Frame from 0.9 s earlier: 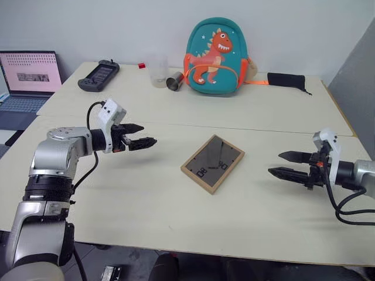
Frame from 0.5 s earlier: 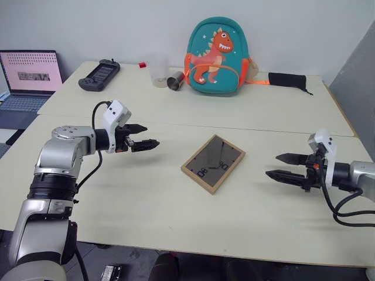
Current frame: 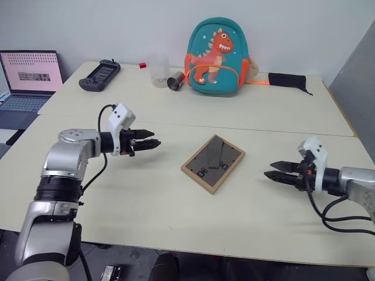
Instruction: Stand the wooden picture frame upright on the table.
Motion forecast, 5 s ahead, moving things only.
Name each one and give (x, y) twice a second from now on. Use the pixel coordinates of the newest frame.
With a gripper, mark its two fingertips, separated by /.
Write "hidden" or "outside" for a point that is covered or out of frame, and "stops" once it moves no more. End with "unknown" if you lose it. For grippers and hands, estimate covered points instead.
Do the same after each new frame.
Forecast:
wooden picture frame: (213, 163) (213, 163) (211, 165) (210, 166) (208, 166) (204, 166) (198, 165) (199, 161) (200, 147) (201, 141) (201, 140)
left gripper: (155, 134)/(162, 142) (181, 156)/(181, 157) (187, 170)/(187, 171) (180, 174)/(182, 177) (183, 171)/(180, 177) (192, 173)/(184, 181) (196, 175)/(189, 181) (194, 174)/(190, 178) (193, 164)/(190, 167) (194, 160)/(191, 163) (193, 159)/(191, 162)
right gripper: (270, 164)/(264, 173) (243, 163)/(243, 164) (232, 157)/(232, 159) (235, 157)/(235, 159) (238, 160)/(238, 162) (227, 164)/(227, 166) (217, 167)/(217, 169) (218, 168)/(218, 170) (233, 144)/(230, 148) (223, 130)/(217, 141) (208, 131)/(202, 147)

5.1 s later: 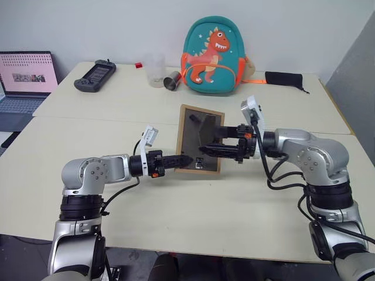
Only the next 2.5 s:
wooden picture frame: (200, 139) (202, 145) (207, 155) (209, 151) (212, 140) (214, 125)
left gripper: (193, 159)/(191, 162) (193, 163)/(191, 166) (196, 171)/(193, 173) (192, 167)/(189, 170) (177, 156)/(172, 161) (174, 157)/(161, 152)
right gripper: (205, 131)/(199, 149) (251, 130)/(239, 152) (224, 128)/(223, 157) (218, 132)/(221, 153) (220, 132)/(219, 145) (223, 131)/(217, 140)

